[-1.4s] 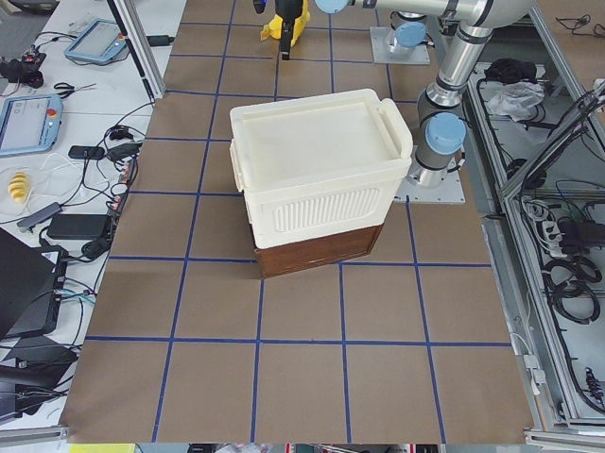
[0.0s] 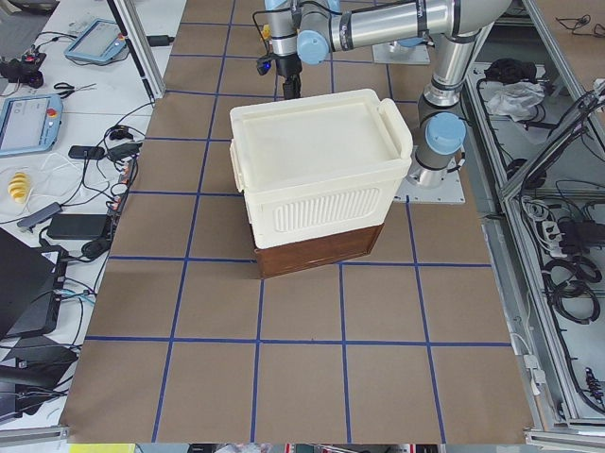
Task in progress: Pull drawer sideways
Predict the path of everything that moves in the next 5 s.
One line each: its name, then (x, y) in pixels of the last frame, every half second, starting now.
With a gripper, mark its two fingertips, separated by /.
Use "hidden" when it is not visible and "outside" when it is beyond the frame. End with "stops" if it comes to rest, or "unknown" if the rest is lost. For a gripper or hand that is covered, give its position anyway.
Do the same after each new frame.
black robot gripper: (292, 110)/(292, 104) (287, 121)/(287, 114) (284, 132)/(284, 124) (285, 143)/(285, 135) (285, 154)/(285, 146) (285, 158)/(285, 152) (285, 159)/(285, 154) (285, 160)/(285, 156) (285, 158)/(285, 154) (285, 156)/(285, 152) (284, 152)/(284, 149)

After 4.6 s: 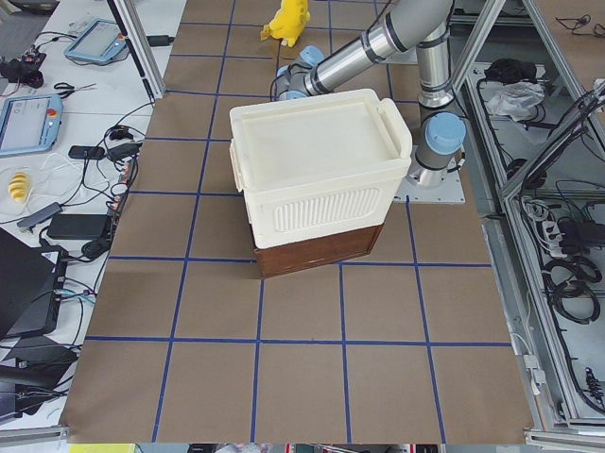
black robot gripper: (285, 156)/(285, 152) (284, 151)/(284, 147) (284, 147)/(284, 143) (284, 142)/(284, 139) (283, 136)/(283, 132) (283, 127)/(283, 123) (283, 118)/(283, 113) (283, 114)/(283, 108) (284, 110)/(284, 104) (284, 107)/(284, 100) (289, 94)/(289, 88)

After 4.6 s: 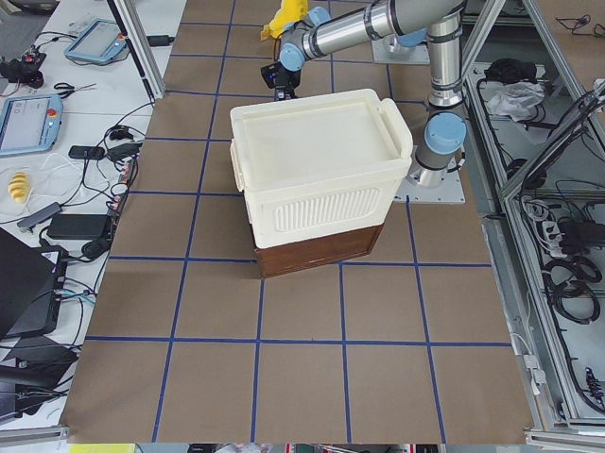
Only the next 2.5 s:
black robot gripper: (285, 106)/(285, 99) (291, 90)/(291, 84) (297, 75)/(297, 69) (299, 65)/(299, 60) (297, 61)/(297, 56) (296, 58)/(296, 53)

